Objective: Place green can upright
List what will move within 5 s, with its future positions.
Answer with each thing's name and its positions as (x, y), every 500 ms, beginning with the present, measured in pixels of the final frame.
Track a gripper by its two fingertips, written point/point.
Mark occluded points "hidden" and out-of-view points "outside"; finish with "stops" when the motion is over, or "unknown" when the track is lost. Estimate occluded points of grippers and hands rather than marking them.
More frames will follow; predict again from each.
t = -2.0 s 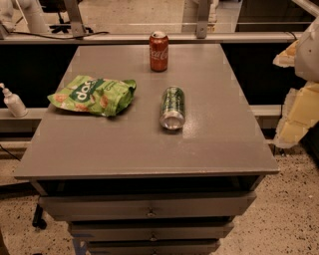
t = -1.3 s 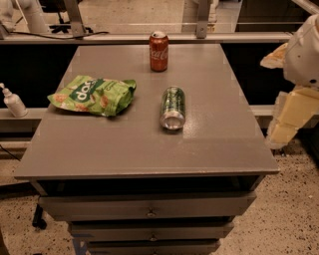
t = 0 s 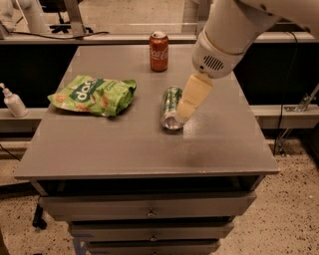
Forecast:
robot gripper: (179, 121)/(206, 55) (165, 117)/(200, 56) (159, 116)/(198, 56) (160, 109)/(208, 64) (162, 101)/(223, 78) (156, 96)/(219, 80) (150, 91)/(216, 82) (144, 90)/(211, 86) (139, 93)/(205, 93) (139, 99)/(199, 100) (150, 105)/(193, 105)

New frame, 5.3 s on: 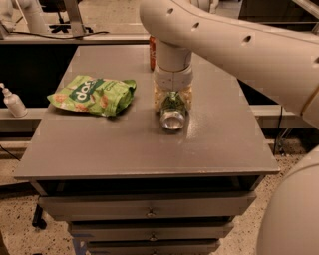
green can: (173, 108) (183, 99) (193, 91) (201, 87) (205, 84) (202, 72) (199, 62) (189, 56) (187, 58) (194, 63) (199, 68)
robot gripper: (158, 110)/(188, 109) (168, 101)/(198, 99) (178, 93)/(208, 89) (185, 87)/(215, 83) (187, 83)/(215, 76) (184, 68)/(204, 60) (181, 57)/(198, 50) (172, 50)/(188, 44) (170, 53)/(187, 45) (177, 58)/(197, 49) (182, 66)/(204, 53)

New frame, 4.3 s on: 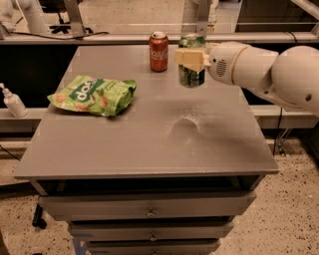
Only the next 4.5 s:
green can: (192, 61) (197, 66) (202, 72) (204, 82) (203, 95) (204, 97) stops
robot gripper: (175, 56)/(194, 47) (180, 63)/(202, 52) (186, 71)/(209, 56) (188, 79)/(211, 65) (188, 92)/(211, 78) (190, 95)/(213, 81) (190, 96)/(213, 82) (187, 97)/(213, 83) (187, 103)/(219, 82) (191, 111)/(228, 78)

